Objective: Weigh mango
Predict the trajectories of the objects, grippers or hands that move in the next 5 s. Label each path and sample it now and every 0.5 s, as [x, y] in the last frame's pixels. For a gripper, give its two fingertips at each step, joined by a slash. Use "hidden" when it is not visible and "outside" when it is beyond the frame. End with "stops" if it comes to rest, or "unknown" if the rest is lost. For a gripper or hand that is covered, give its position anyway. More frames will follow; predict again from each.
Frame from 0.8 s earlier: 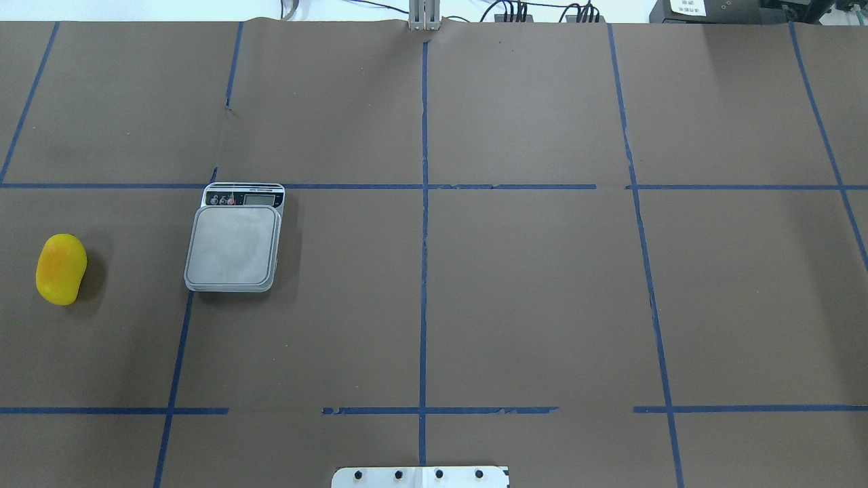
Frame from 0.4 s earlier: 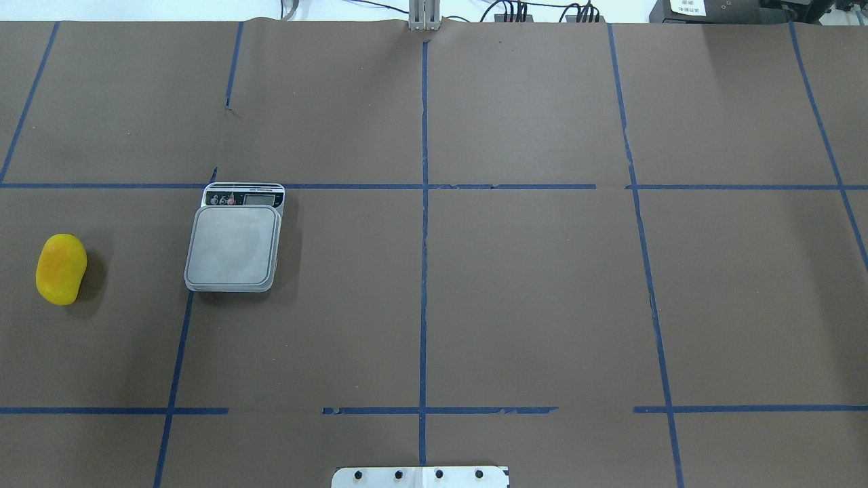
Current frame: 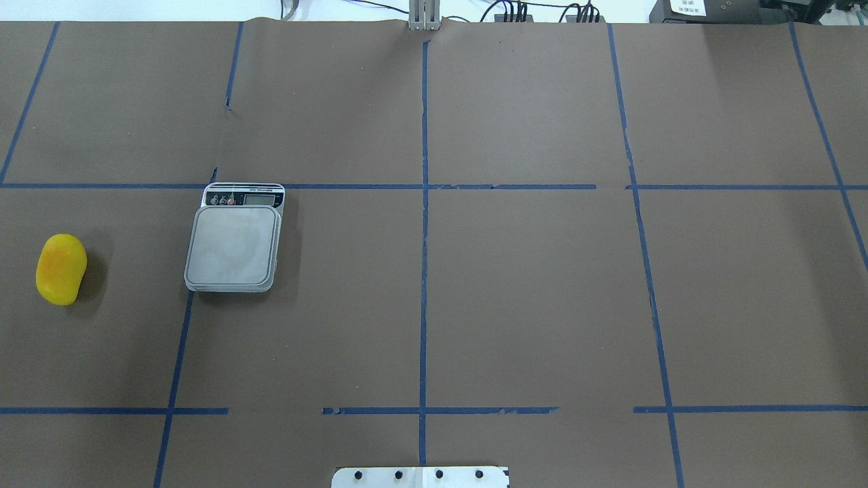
yellow mango: [61, 268] [61, 268] [61, 268] [63, 270] [83, 267] [131, 253] [179, 239] [216, 229] [221, 230] stops
robot's left gripper: outside outside outside/[36, 224] [45, 252]/[95, 252] [59, 259]/[95, 259] [108, 227]/[142, 220] [172, 205]/[206, 195] [209, 225]/[243, 217] [211, 225]/[252, 215] [124, 161]/[177, 152] outside

